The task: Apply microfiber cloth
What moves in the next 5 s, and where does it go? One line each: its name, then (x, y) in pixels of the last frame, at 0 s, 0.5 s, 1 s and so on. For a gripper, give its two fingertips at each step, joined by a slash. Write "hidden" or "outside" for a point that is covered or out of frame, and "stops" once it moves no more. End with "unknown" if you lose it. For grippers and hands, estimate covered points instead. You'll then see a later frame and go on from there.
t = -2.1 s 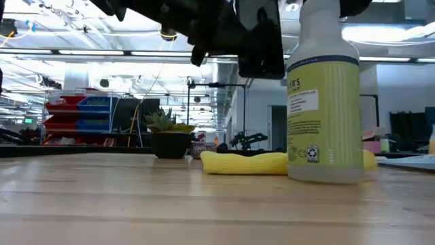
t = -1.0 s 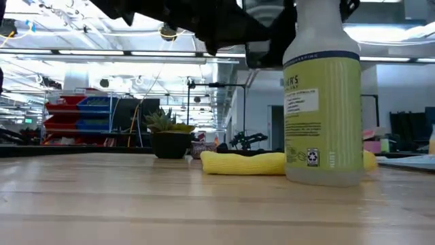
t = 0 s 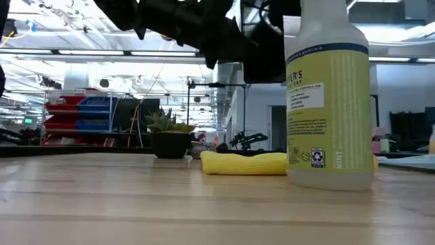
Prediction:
spray bottle with green label: (328, 73) (331, 76) (332, 77) (333, 78) (334, 78) (358, 78) (404, 33) (384, 52) (371, 66) (360, 69) (340, 73)
right gripper: (299, 0)/(289, 3) outside outside outside (315, 6)/(325, 10) (349, 7)/(360, 11) outside outside (329, 0)/(323, 14) (324, 0)/(323, 13) (311, 0)/(313, 15)

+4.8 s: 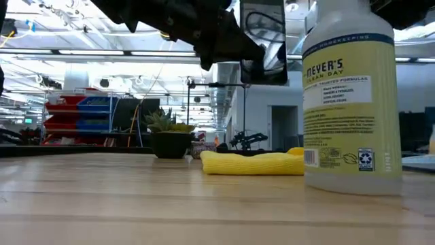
spray bottle with green label: (349, 71) (325, 76) (321, 77) (319, 78) (320, 78) (311, 78) (309, 77) (308, 77) (307, 77) (299, 76) (297, 76)
right gripper: (319, 0)/(323, 8) (299, 0)/(297, 26) (297, 0)/(293, 18) (296, 0)/(290, 14) (295, 0)/(289, 14) (287, 0)/(281, 22) (285, 0)/(280, 19) (284, 0)/(279, 17) (283, 0)/(279, 15) (277, 0)/(276, 19) (275, 0)/(273, 23)

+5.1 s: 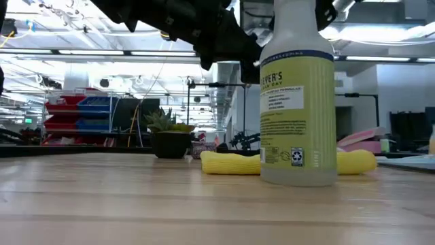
black smartphone: (263, 38) (263, 38) (263, 38) (263, 38) (264, 35) (264, 34) (262, 36) (250, 27) (243, 24) (244, 30) (249, 44)
spray bottle with green label: (297, 76) (297, 76) (296, 76) (295, 75) (295, 74) (296, 75) (300, 75) (303, 74) (297, 75) (297, 69) (309, 55)
left gripper: (265, 53)/(259, 57) (265, 53)/(259, 57) (265, 53)/(259, 57) (266, 53)/(259, 57) (267, 51)/(260, 56) (267, 50)/(261, 54) (264, 51)/(259, 55) (251, 42)/(245, 47) (245, 39)/(240, 44) (247, 46)/(242, 50) (254, 60)/(248, 63)
right gripper: (275, 0)/(272, 24) (273, 0)/(270, 24) (273, 0)/(269, 22) (271, 0)/(264, 27) (271, 0)/(264, 29) (271, 0)/(267, 29) (275, 0)/(272, 17) (277, 0)/(274, 4) outside outside outside

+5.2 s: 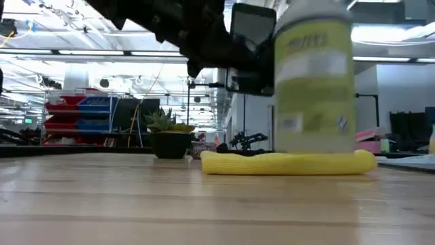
black smartphone: (251, 50) (260, 74) (270, 98) (276, 112) (276, 112) (276, 112) (276, 112) (267, 112) (262, 110) (258, 113) (254, 116)
spray bottle with green label: (314, 49) (319, 58) (324, 68) (326, 79) (325, 91) (324, 104) (324, 104) (329, 104) stops
yellow microfiber cloth: (289, 163) (291, 163) (294, 163) (296, 163) (296, 163) (296, 163) (296, 163) (284, 163) (283, 163) (281, 162) (278, 161)
left gripper: (257, 65)/(251, 69) (263, 91)/(257, 94) (269, 117)/(263, 118) (273, 133)/(267, 133) (273, 133)/(267, 133) (273, 133)/(267, 133) (273, 133)/(267, 133) (268, 132)/(262, 133) (262, 127)/(256, 129) (259, 131)/(252, 132) (255, 134)/(249, 135)
right gripper: outside outside outside (298, 22)/(305, 27) (299, 34)/(305, 38) (299, 46)/(306, 50) (301, 46)/(310, 45) (331, 0)/(340, 0) (318, 7)/(353, 20) (289, 99)/(304, 95) (265, 170)/(264, 152)

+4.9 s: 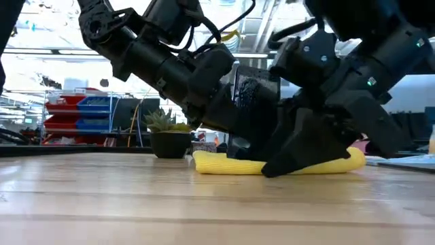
black smartphone: (254, 116) (254, 116) (253, 117) (254, 116) (255, 111) (258, 112) (258, 112) (257, 112) (255, 114) (253, 116) (242, 116)
yellow microfiber cloth: (279, 162) (274, 155) (268, 148) (264, 143) (264, 144) (266, 146) (278, 160) (283, 165) (280, 164) (276, 164) (263, 163)
left gripper: (256, 134)/(249, 135) (255, 134)/(249, 135) (255, 135)/(248, 135) (255, 135)/(249, 135) (254, 131)/(248, 132) (258, 131)/(251, 132) (258, 131)/(252, 133) (257, 132)/(251, 133) (256, 132)/(250, 134) (254, 133)/(248, 134) (241, 133)/(235, 134)
right gripper: (265, 173)/(264, 154) (263, 157)/(263, 144) (262, 141)/(263, 133) (262, 129)/(264, 126) (279, 135)/(281, 132) (273, 130)/(276, 125) (297, 136)/(287, 126) (288, 148)/(269, 140) (280, 152)/(257, 147) (289, 148)/(263, 143) (289, 153)/(268, 145)

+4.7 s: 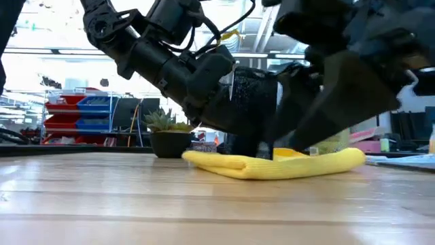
black smartphone: (251, 116) (235, 115) (219, 114) (227, 126) (243, 132) (247, 134) (245, 135) (246, 135) (247, 134) (251, 133) (251, 133)
yellow microfiber cloth: (274, 164) (255, 163) (237, 162) (267, 89) (273, 112) (277, 116) (279, 108) (286, 103) (307, 79) (283, 99) (286, 110)
left gripper: (253, 133)/(247, 135) (233, 132)/(227, 133) (214, 131)/(208, 132) (227, 133)/(200, 145) (244, 138)/(190, 152) (248, 140)/(191, 161) (246, 140)/(191, 165) (246, 140)/(190, 165) (248, 141)/(191, 165) (252, 140)/(193, 164) (253, 140)/(194, 164)
right gripper: (292, 146)/(265, 141) (286, 157)/(270, 147) (280, 167)/(275, 154) (272, 45)/(273, 39) (257, 78)/(261, 74) (259, 89)/(264, 85) (264, 81)/(270, 77) (273, 62)/(279, 59) (288, 32)/(293, 27) (245, 69)/(251, 66) (241, 83)/(248, 80)

